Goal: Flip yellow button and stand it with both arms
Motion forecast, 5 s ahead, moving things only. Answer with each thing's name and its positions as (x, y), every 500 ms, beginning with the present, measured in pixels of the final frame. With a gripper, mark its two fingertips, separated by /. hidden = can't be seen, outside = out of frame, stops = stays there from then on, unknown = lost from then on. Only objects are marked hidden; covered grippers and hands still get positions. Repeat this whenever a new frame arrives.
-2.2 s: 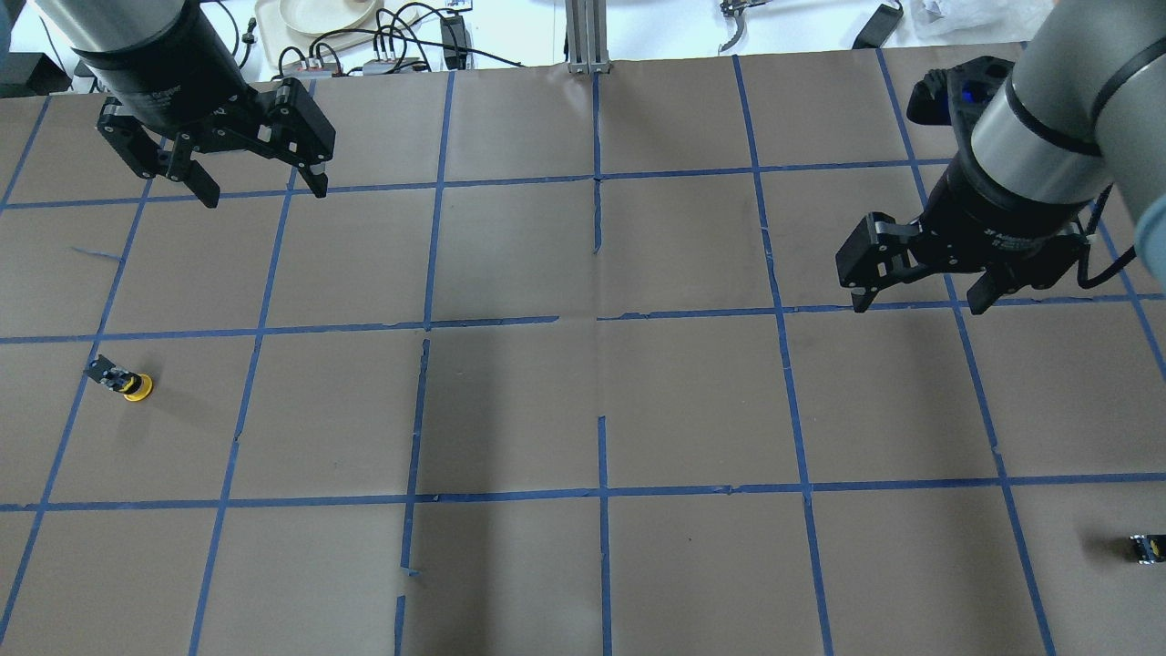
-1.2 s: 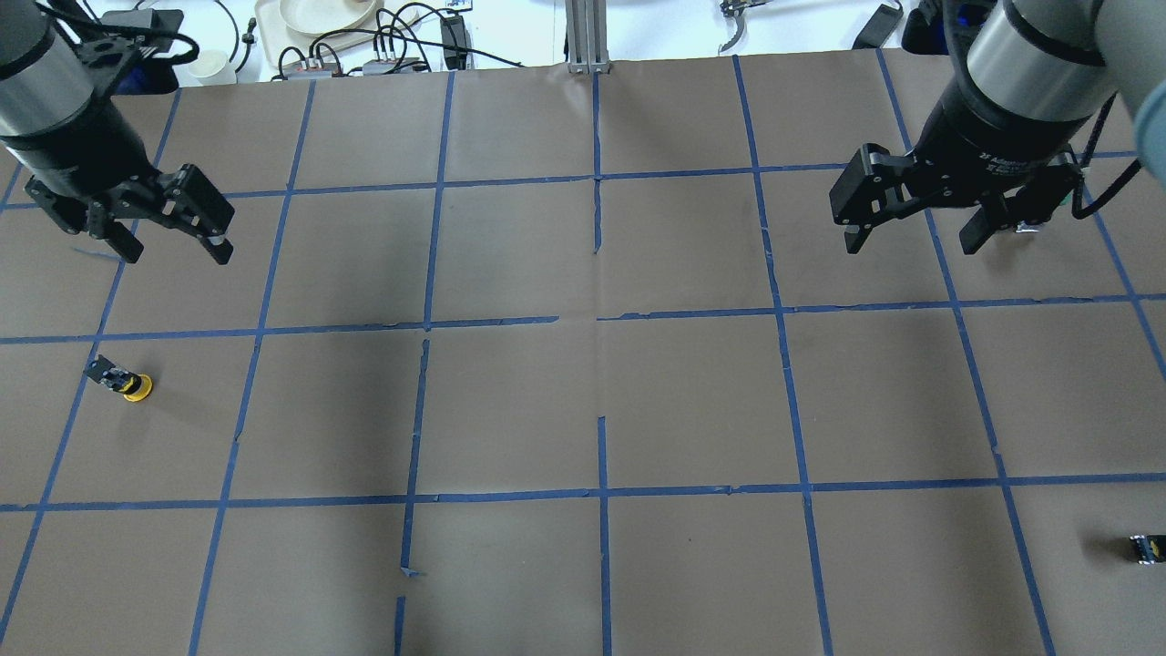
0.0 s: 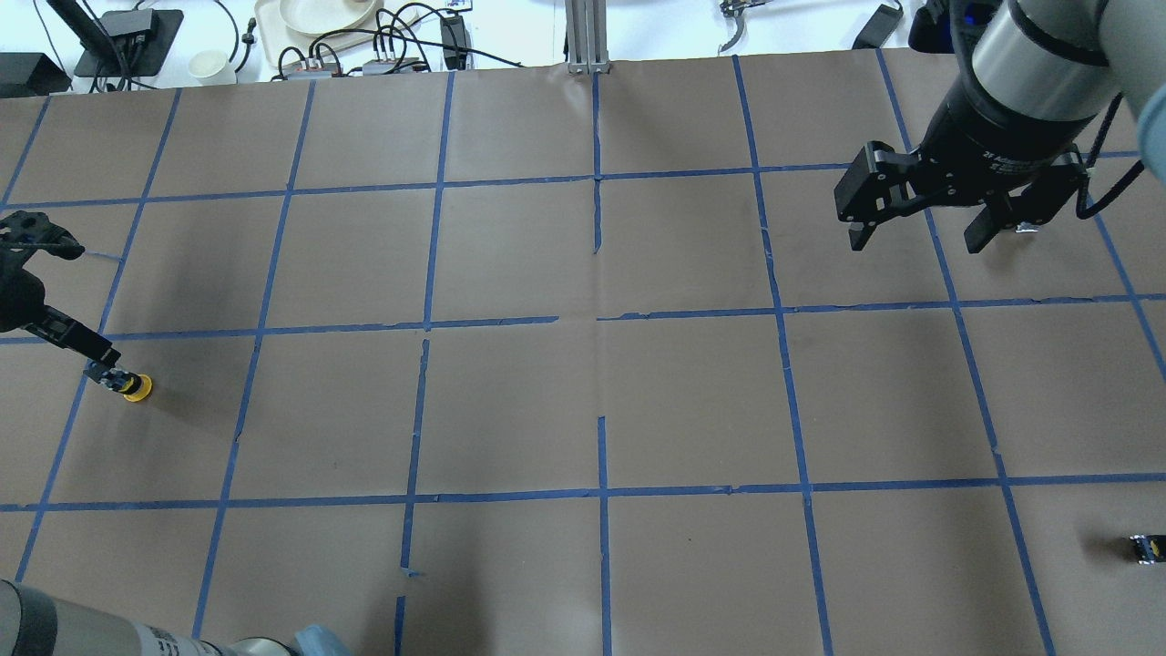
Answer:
yellow push button: (120, 379) (120, 379) (120, 379) (120, 378) (125, 357) (188, 339) (285, 300) (400, 256) (514, 232) (585, 236) (598, 234)
robot's left gripper: (59, 334)/(109, 358) (77, 355)/(123, 380) (83, 358)/(125, 384) (92, 361)/(122, 381) (100, 343)/(119, 355) (155, 323)/(170, 333) (276, 305)/(282, 306) (387, 244)/(384, 230) (508, 244)/(503, 225) (570, 250)/(567, 228) (588, 248)/(584, 224)
robot's right gripper: (858, 242)/(964, 245) (871, 232)/(978, 238) (873, 240)/(978, 247) (859, 246)/(952, 260) (859, 204)/(947, 218) (862, 170)/(952, 185) (861, 162)/(951, 179) (832, 129)/(909, 181) (775, 51)/(812, 145) (726, 89)/(753, 187) (680, 145)/(709, 241)

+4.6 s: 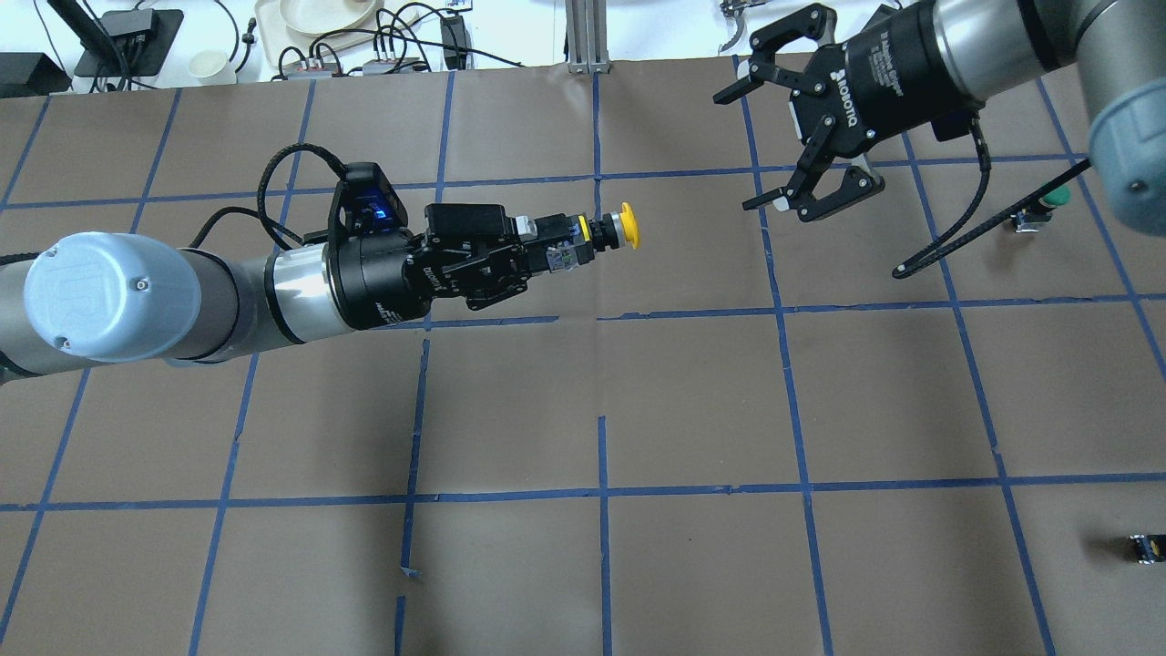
robot's right gripper: (718, 105)/(746, 202) (670, 149)/(701, 244) (641, 147)/(670, 246) (635, 153)/(660, 243) (633, 188)/(641, 216) (643, 182)/(647, 196) (640, 116)/(670, 206) (608, 129)/(659, 220) (590, 151)/(642, 232) (592, 163)/(638, 236) (599, 154)/(646, 230)

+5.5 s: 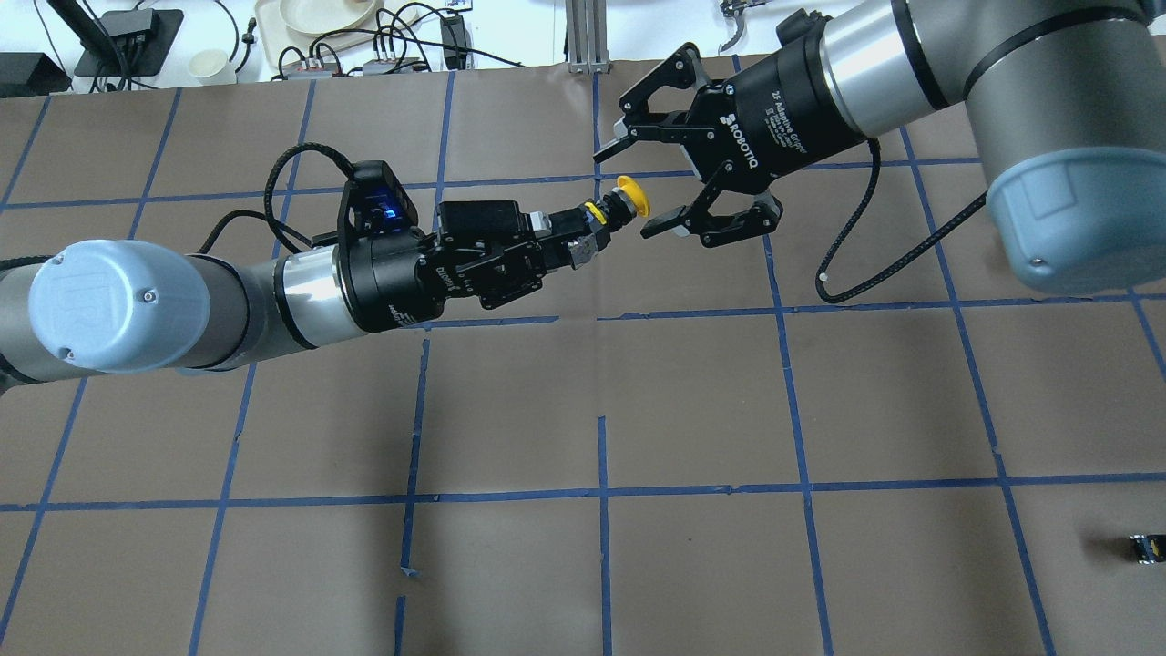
yellow push button: (605, 220) (605, 220) (605, 220) (608, 215) (663, 176) (814, 156) (926, 201) (1000, 245) (1036, 289) (1072, 327) (1093, 336)
robot's left gripper: (589, 246)/(586, 223) (589, 246)/(586, 223) (589, 245)/(586, 222) (585, 251)/(580, 218) (566, 252)/(553, 194) (505, 216)/(489, 143) (449, 251)/(466, 189) (368, 277)/(419, 236) (279, 268)/(361, 265) (249, 256)/(343, 253) (270, 234)/(362, 220)
robot's right gripper: (599, 158)/(642, 228) (599, 165)/(638, 229) (603, 181)/(628, 221) (606, 178)/(630, 218) (669, 137)/(691, 178) (818, 118)/(841, 149) (920, 170)/(948, 178) (1011, 239)/(1034, 227) (1043, 295)/(1057, 272) (1055, 325)/(1066, 300) (1080, 336)/(1089, 309)

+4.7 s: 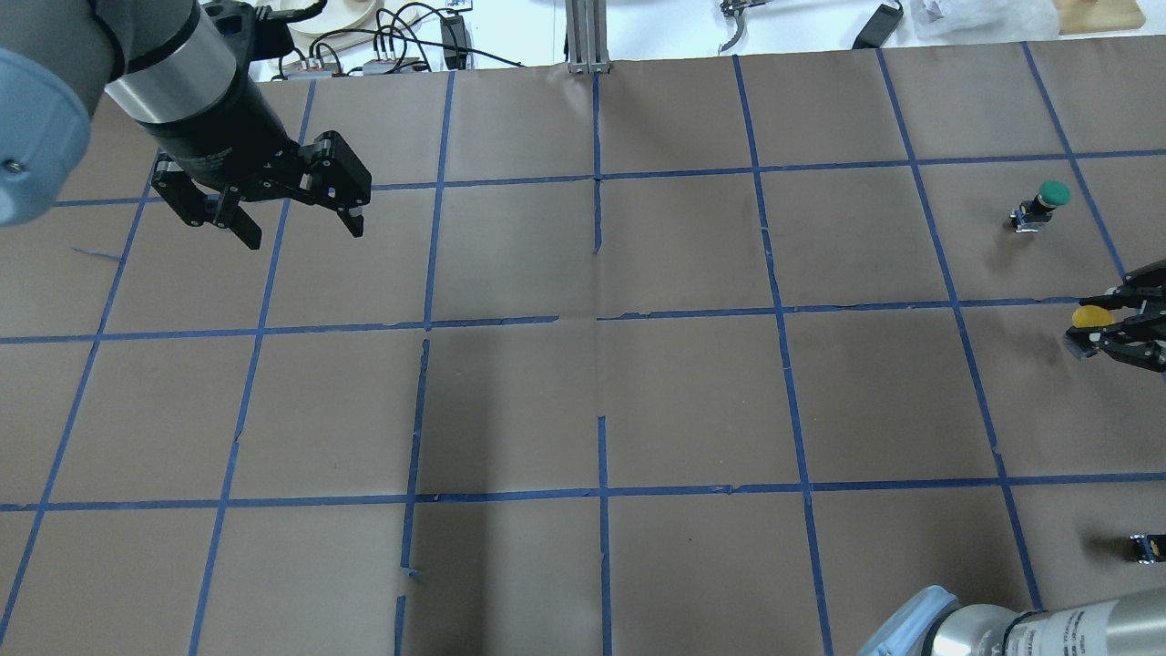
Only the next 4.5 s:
yellow push button: (1088, 330) (1098, 341) (1094, 344) (1082, 352) (1090, 360) stops
robot's left gripper: (261, 244)/(354, 233) (271, 233)/(363, 219) (270, 234)/(361, 220) (270, 232)/(362, 219) (269, 231)/(361, 218) (269, 231)/(361, 218) (267, 229)/(359, 216) stops
robot's right gripper: (1071, 331)/(1081, 305) (1083, 343)/(1093, 317) (1081, 341)/(1093, 318) (1077, 343)/(1090, 321) (1088, 348)/(1121, 309) (1145, 296)/outside (1078, 218)/(1161, 214) (919, 204)/(1016, 210) (855, 234)/(956, 240) (853, 240)/(955, 245)

